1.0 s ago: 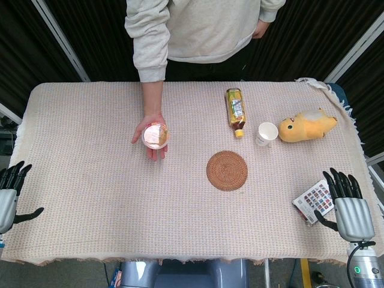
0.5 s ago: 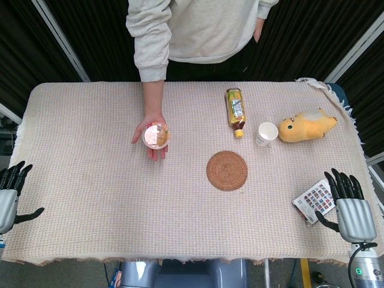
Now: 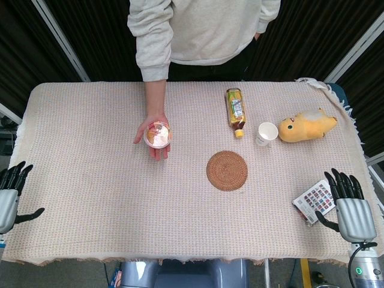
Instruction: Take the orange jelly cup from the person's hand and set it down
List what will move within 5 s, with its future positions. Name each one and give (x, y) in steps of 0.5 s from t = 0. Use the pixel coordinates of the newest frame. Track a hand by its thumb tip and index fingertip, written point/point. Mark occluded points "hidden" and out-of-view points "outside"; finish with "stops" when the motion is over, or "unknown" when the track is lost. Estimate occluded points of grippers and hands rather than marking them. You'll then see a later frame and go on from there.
orange jelly cup: (158, 135) (155, 133) (155, 133) (153, 133) (153, 134) (154, 134) hidden (159, 136) (129, 150) (121, 160) (121, 167)
left robot hand: (44, 209)/(33, 165) (47, 207)/(37, 163) (70, 180)/(66, 143) (121, 157)/(125, 118) (155, 150)/(162, 109) (161, 148)/(166, 116) (164, 149)/(169, 124) (170, 148)/(173, 123) (141, 160)/(142, 138) (132, 170)/(132, 150) (130, 178)/(132, 158)

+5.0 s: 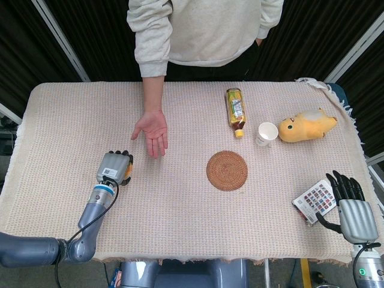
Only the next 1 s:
orange jelly cup: (121, 167) (128, 163) (128, 163)
left robot hand: (130, 178)/(132, 158) (125, 186)/(132, 154) (107, 184)/(114, 144)

